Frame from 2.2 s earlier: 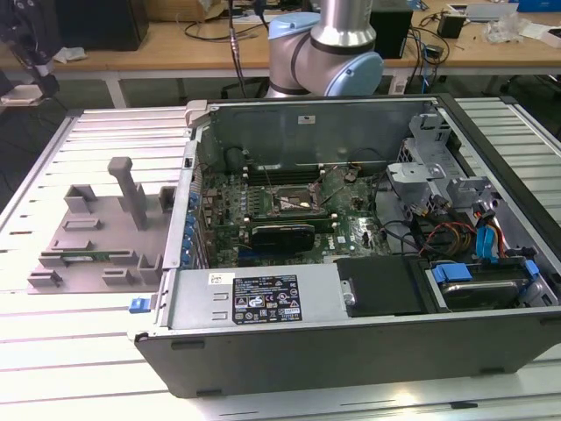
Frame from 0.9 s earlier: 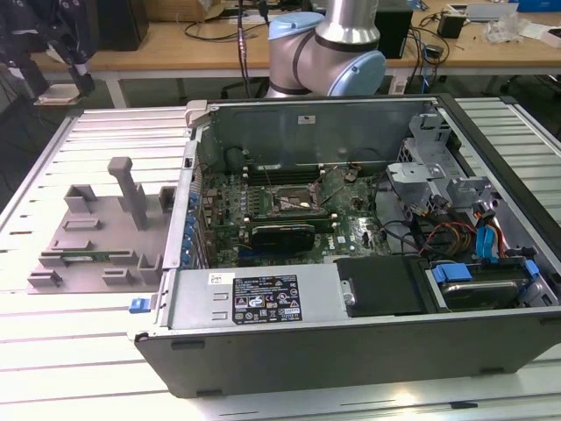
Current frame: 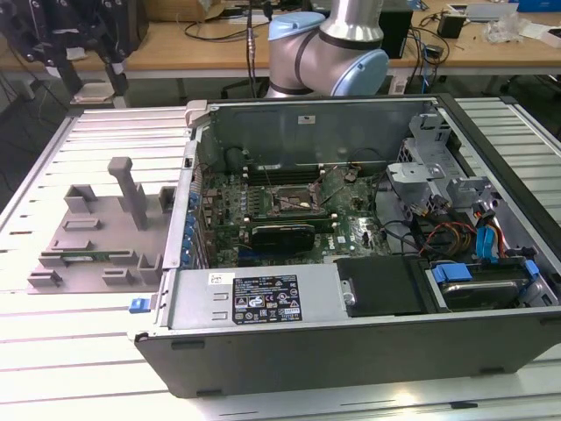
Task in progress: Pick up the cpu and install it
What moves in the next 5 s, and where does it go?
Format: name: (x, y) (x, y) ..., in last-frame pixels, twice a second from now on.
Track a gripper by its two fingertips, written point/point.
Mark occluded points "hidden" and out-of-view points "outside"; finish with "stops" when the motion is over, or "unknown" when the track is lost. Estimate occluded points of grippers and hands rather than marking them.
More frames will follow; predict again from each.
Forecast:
silver square CPU chip: (94, 93) (116, 92) (138, 91) (160, 91) (193, 89) (217, 88) (257, 87) (276, 91) (281, 98) (286, 105) (287, 113)
gripper: (118, 91)/(79, 93) (135, 91)/(96, 92) (157, 91)/(119, 92) (188, 91)/(150, 92) (216, 90)/(178, 91) (237, 90)/(199, 91) (272, 90)/(234, 91) (304, 90)/(267, 91) (310, 90)/(273, 92) (309, 102)/(272, 103) (307, 116)/(272, 117)

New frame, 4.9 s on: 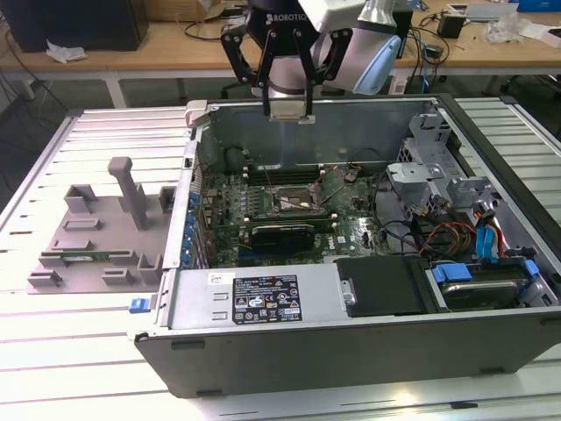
silver square CPU chip: (288, 111) (286, 121) (285, 130) (283, 139) (282, 142) (281, 145) (282, 149) (285, 157) (286, 165) (288, 170) (291, 174)
gripper: (307, 114)/(272, 115) (305, 124)/(271, 124) (303, 133)/(270, 133) (302, 138)/(269, 138) (299, 147)/(267, 147) (298, 148)/(267, 148) (297, 152)/(266, 151) (300, 158)/(270, 158) (301, 169)/(273, 168) (301, 171)/(274, 172) (305, 175)/(278, 176)

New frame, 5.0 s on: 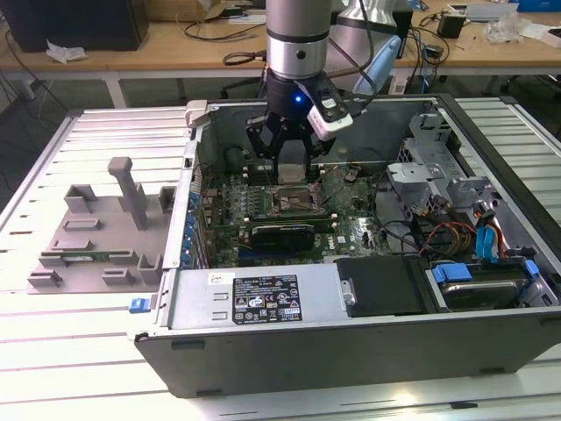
gripper: (305, 175)/(278, 176) (304, 180)/(278, 181) (304, 183)/(279, 184) (304, 183)/(279, 184) (304, 183)/(279, 184) (304, 183)/(278, 184) (304, 185)/(278, 182) stops

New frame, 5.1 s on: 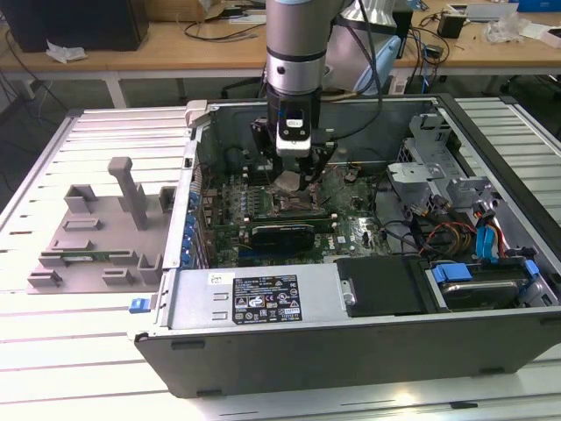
silver square CPU chip: (289, 182) (289, 182) (289, 182) (288, 182) (288, 182) (288, 182) (289, 183) (289, 185) (290, 187) (292, 189) (295, 192)
gripper: (303, 188)/(280, 179) (302, 189)/(281, 178) (301, 190)/(282, 178) (300, 191)/(283, 177) (298, 192)/(285, 177) (296, 194)/(287, 177) (294, 195)/(289, 177) (293, 196)/(289, 179) (294, 198)/(289, 181) (296, 201)/(293, 183) (297, 204)/(295, 187)

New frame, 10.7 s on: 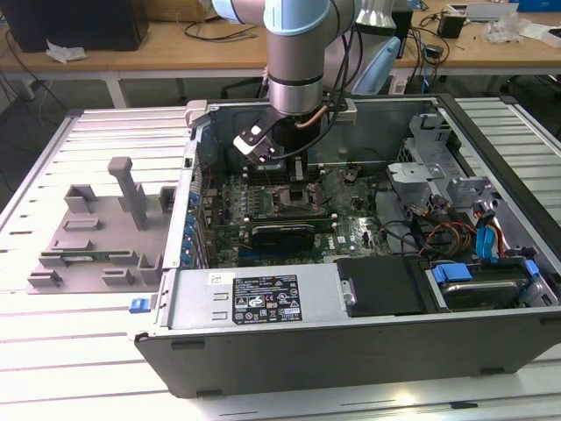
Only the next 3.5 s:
gripper: (296, 198)/(296, 198) (296, 199)/(296, 199) (296, 200)/(296, 200) (296, 199)/(296, 199) (297, 192)/(297, 192) (298, 178)/(298, 178) stops

